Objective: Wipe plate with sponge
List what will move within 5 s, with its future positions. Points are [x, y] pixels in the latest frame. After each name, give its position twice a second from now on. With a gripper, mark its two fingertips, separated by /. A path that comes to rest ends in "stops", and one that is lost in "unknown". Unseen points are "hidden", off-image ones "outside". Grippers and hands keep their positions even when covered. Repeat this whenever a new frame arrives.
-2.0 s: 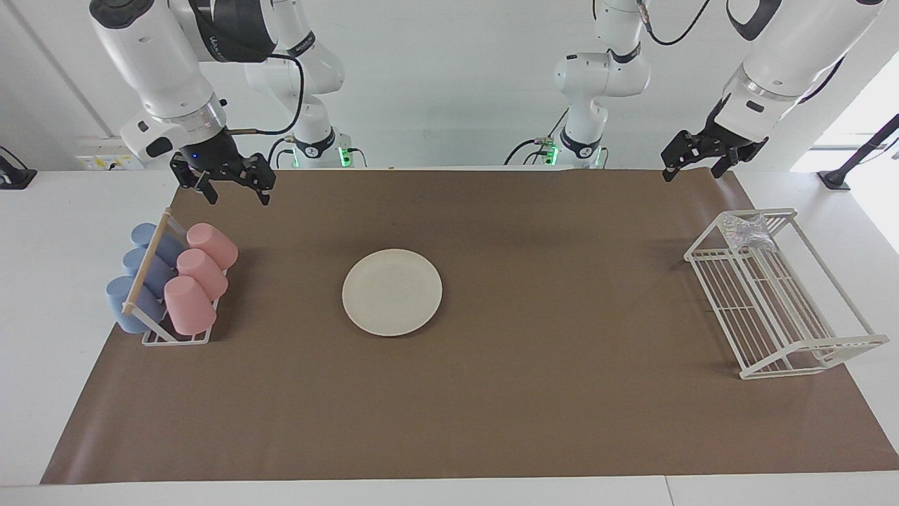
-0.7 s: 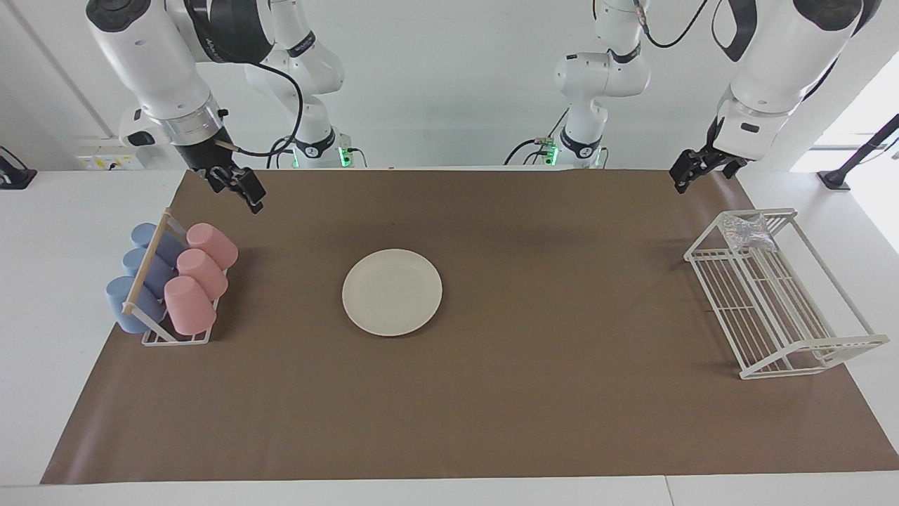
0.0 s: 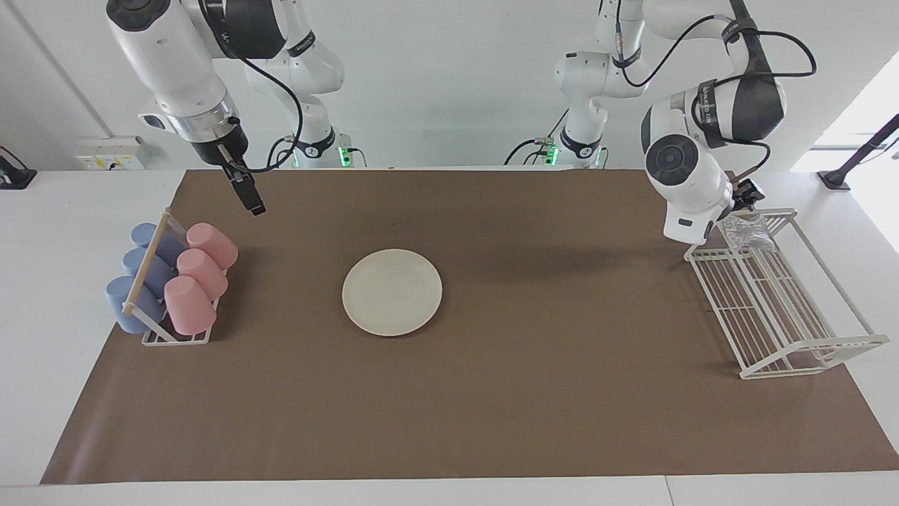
silvery mesh sponge: [746, 232] [746, 232] [746, 232] [748, 233] [751, 234] [737, 233] [695, 229] [638, 222] [550, 194] [508, 181] [485, 173]
robot's left gripper: [705, 225]/[750, 203] [702, 242]/[741, 218] [709, 239]/[744, 217] [714, 234]/[741, 216] [728, 225]/[730, 224] [730, 224]/[731, 223] [675, 210]/[676, 210] [614, 196]/[615, 196] [555, 164]/[555, 165] [508, 156]/[508, 157] [498, 149]/[499, 150]
robot's right gripper: [246, 181]/[261, 212] [241, 180]/[255, 212] [240, 179]/[253, 212] [261, 177]/[269, 211] [314, 165]/[318, 200] [350, 156]/[355, 189] [377, 151]/[379, 183] [383, 161]/[386, 193] [391, 159]/[395, 190] [430, 151]/[433, 178] [460, 149]/[467, 173]

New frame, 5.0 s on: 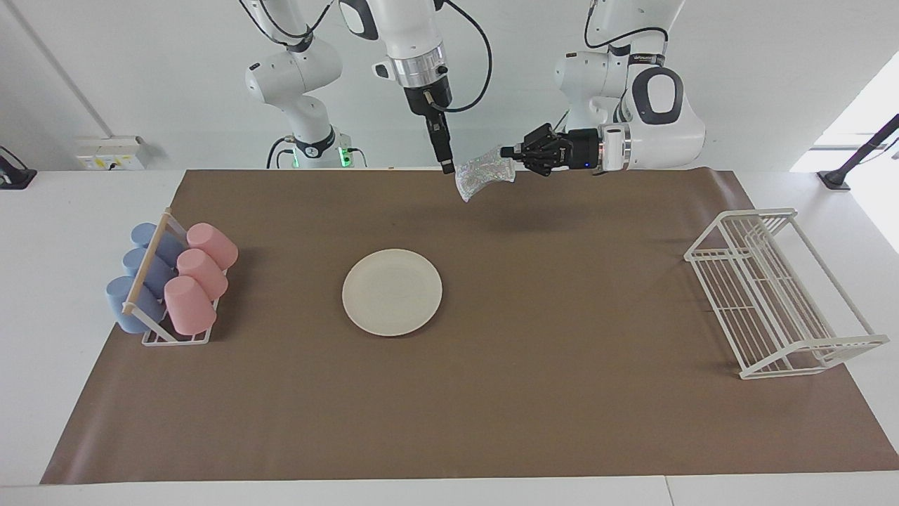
silvery mesh sponge: [485, 173] [476, 164] [476, 163] [460, 174] [423, 217] [402, 276] [407, 281] [401, 286] [388, 292] [378, 296] [394, 292]
robot's left gripper: [498, 149]/[499, 150] [496, 144]/[497, 145] [497, 143]/[497, 144] [496, 138]/[496, 146] [511, 136]/[519, 162] [546, 154]/[564, 172] [567, 165]/[594, 176] [593, 173]/[626, 179] [607, 176]/[643, 179] [622, 174]/[660, 176] [636, 166]/[678, 165]
robot's right gripper: [460, 149]/[467, 173] [466, 159]/[471, 177] [469, 168]/[470, 172] [452, 182]/[453, 185] [411, 246]/[412, 249] [392, 282]/[393, 285] [400, 286]/[402, 289] [403, 288]/[404, 291] [376, 299]/[378, 302] [365, 303]/[367, 305] [389, 295]/[391, 298]

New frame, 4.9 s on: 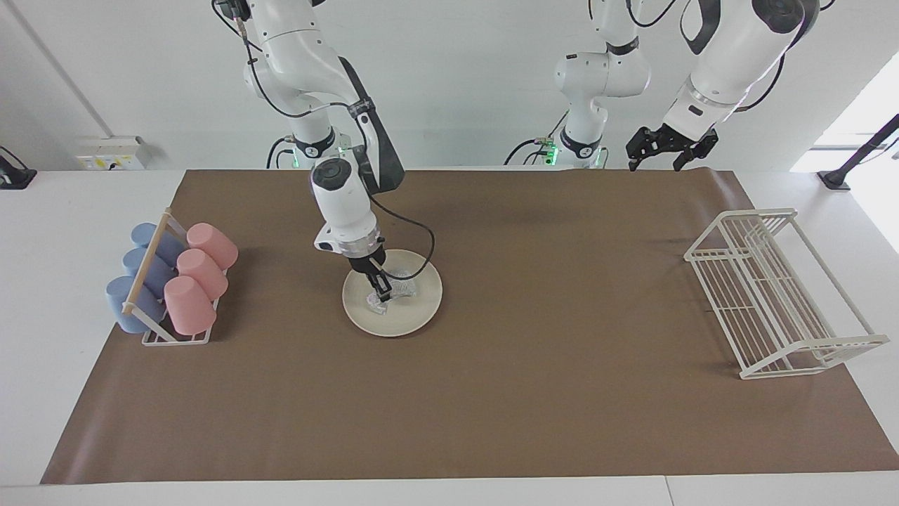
silvery mesh sponge: [391, 294] [404, 288] [407, 286] [393, 292] [391, 292] [415, 279] [435, 263] [473, 242] [496, 228] stops
robot's left gripper: [633, 169]/[673, 168] [650, 155]/[693, 153] [664, 157]/[710, 154] [666, 170]/[711, 166] [659, 173]/[702, 169] [658, 174]/[702, 170] [659, 173]/[704, 169] [660, 173]/[705, 169] [662, 172]/[706, 168] [630, 176]/[655, 179] [560, 192]/[571, 197]
robot's right gripper: [379, 299]/[381, 302] [398, 292]/[399, 295] [403, 289]/[405, 292] [373, 301]/[374, 304] [385, 297]/[387, 300] [408, 287]/[409, 290] [416, 273]/[417, 277] [477, 238]/[478, 242] [485, 233]/[486, 237] stops

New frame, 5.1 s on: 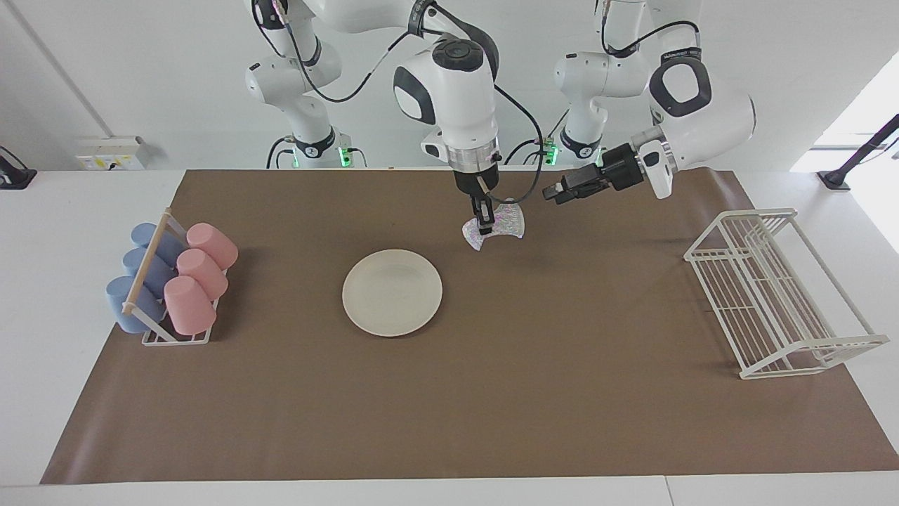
silvery mesh sponge: [493, 226] [493, 226] [493, 226] [492, 226] [489, 225] [491, 225] [501, 227] [525, 235] [554, 238] [609, 236] [660, 224]
robot's left gripper: [552, 194]/[563, 199] [520, 219]/[528, 219] [513, 218]/[519, 217] [507, 219]/[509, 218] [505, 217]/[505, 217] [506, 218]/[506, 218] [512, 220]/[512, 220] [532, 228]/[533, 228] [571, 230]/[572, 229] [614, 228]/[617, 227] [662, 205]/[665, 204]
robot's right gripper: [485, 230]/[486, 234] [485, 230]/[485, 234] [484, 230]/[485, 234] [484, 231]/[485, 235] [481, 229]/[483, 237] [458, 224]/[473, 254] [400, 232]/[429, 257] [306, 227]/[348, 240] [229, 213]/[278, 216] [223, 214]/[275, 212] [211, 215]/[264, 210]

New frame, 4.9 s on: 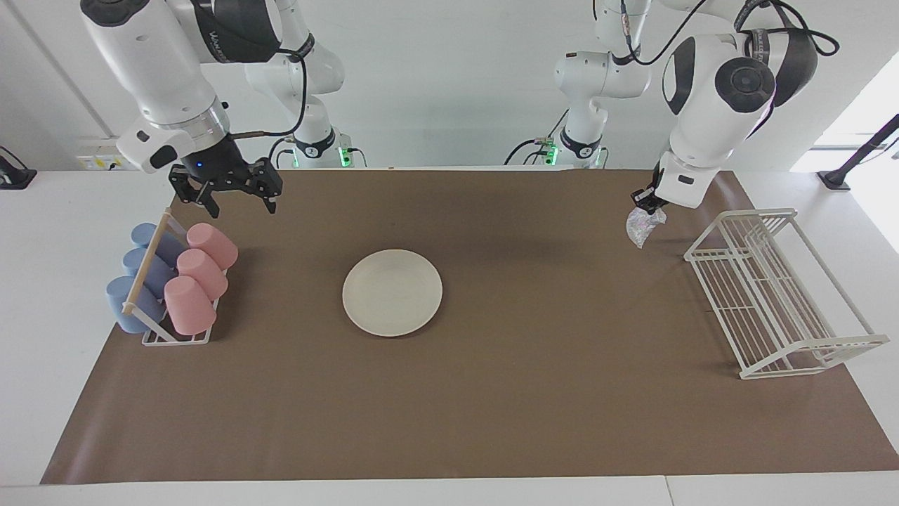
silvery mesh sponge: [645, 225] [701, 221] [758, 230] [789, 238] [776, 244] [772, 250] [767, 254] [757, 256] stops
robot's left gripper: [648, 212]/[651, 211] [715, 202]/[718, 201] [789, 211]/[792, 209] [773, 228]/[776, 225] [774, 227]/[776, 225] [761, 240]/[764, 238] [759, 244]/[761, 242] [748, 250]/[752, 246] [732, 264]/[757, 230] [723, 265]/[750, 229] [708, 267]/[734, 231]
robot's right gripper: [221, 214]/[273, 211] [213, 208]/[266, 202] [216, 208]/[268, 202] [194, 206]/[246, 203] stops

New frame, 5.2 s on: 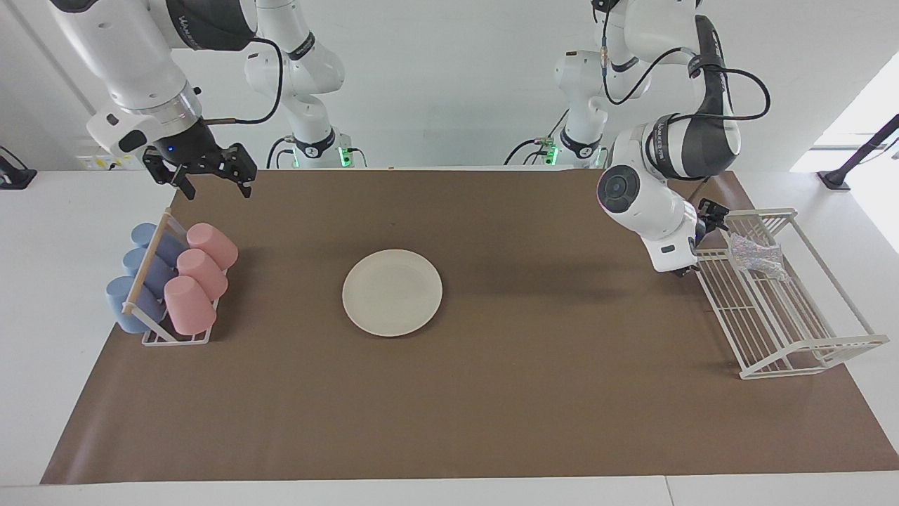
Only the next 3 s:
robot's left gripper: [699, 266]/[725, 230] [674, 264]/[700, 227] [660, 256]/[687, 223] [661, 203]/[699, 184] [646, 173]/[688, 162] [656, 169]/[697, 161] [655, 169]/[697, 162]

